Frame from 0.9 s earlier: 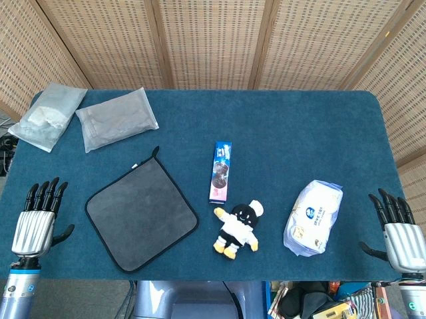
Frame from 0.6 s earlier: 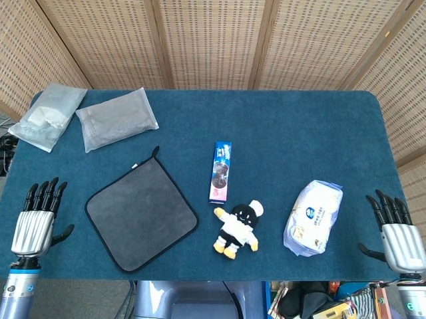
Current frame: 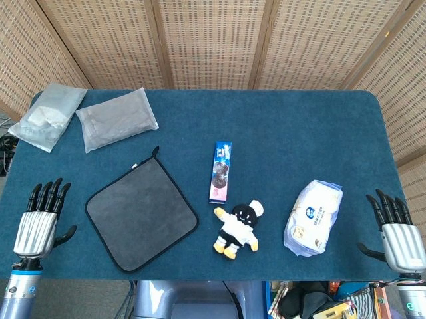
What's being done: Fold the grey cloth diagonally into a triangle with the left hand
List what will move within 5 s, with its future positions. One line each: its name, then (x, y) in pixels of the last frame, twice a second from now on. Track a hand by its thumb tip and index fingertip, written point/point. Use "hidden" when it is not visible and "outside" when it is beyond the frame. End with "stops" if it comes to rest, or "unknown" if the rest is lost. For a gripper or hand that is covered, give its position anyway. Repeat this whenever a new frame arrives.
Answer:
left robot hand: (76, 227)/(70, 183) (89, 234)/(87, 191) (102, 258)/(109, 228) (109, 270)/(118, 245) (117, 273)/(126, 250) (125, 273)/(133, 253) (128, 272)/(135, 254) (129, 269)/(134, 257) (130, 263)/(133, 253) (131, 247)/(134, 239) (136, 219)/(139, 210)

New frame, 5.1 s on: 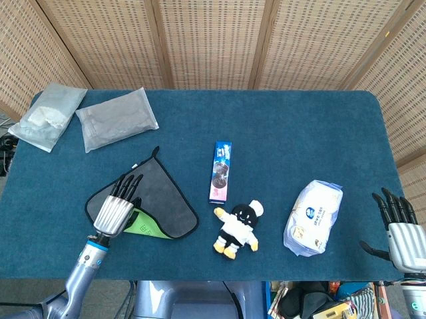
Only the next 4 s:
grey cloth with green underside: (142, 204) (144, 199) (145, 195) (146, 192) stops
left robot hand: (137, 213)/(140, 203) (144, 194)/(147, 185) (150, 178)/(153, 168) (153, 170)/(157, 160) (154, 167)/(158, 156) (154, 165)/(161, 146) (150, 167)/(156, 144) (138, 185)/(138, 143) (104, 220)/(102, 176)

